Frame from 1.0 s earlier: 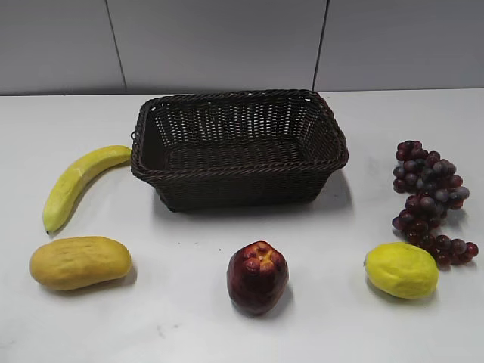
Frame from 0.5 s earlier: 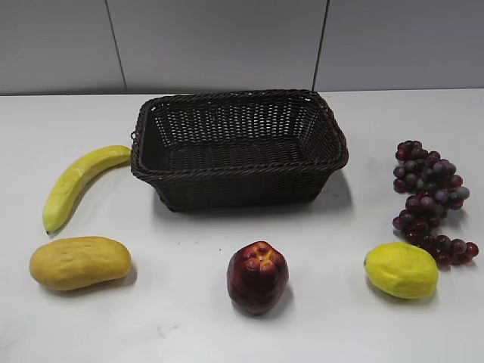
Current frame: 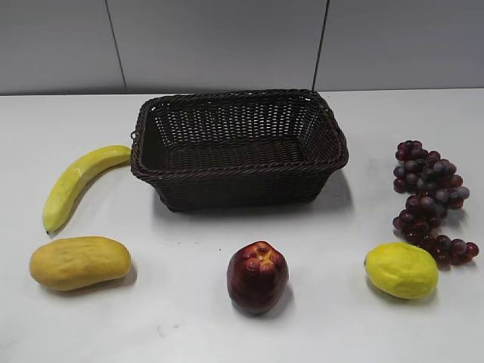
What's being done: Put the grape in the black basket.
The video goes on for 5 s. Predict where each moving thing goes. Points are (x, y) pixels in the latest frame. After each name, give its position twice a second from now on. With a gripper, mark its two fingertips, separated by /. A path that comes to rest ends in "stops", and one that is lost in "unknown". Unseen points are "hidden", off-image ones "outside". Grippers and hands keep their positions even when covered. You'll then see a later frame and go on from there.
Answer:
bunch of dark purple grapes: (431, 203) (431, 203) (431, 203) (430, 203) (427, 202) (428, 187) (418, 115) (387, 4) (272, 38) (231, 107) (225, 147)
robot's right gripper: outside outside outside (431, 174)/(479, 182) (409, 178)/(452, 185) (415, 181)/(439, 185) (437, 82)/(460, 82) outside (250, 8)/outside (235, 128)/(240, 112) (236, 150)/(245, 121)

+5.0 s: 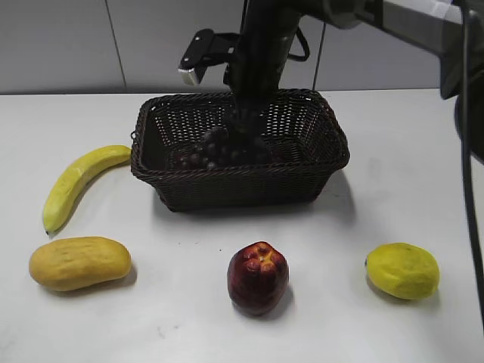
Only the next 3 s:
robot's right gripper: (237, 145)/(245, 117) (334, 48)/(366, 33) (463, 27)/outside outside outside outside outside

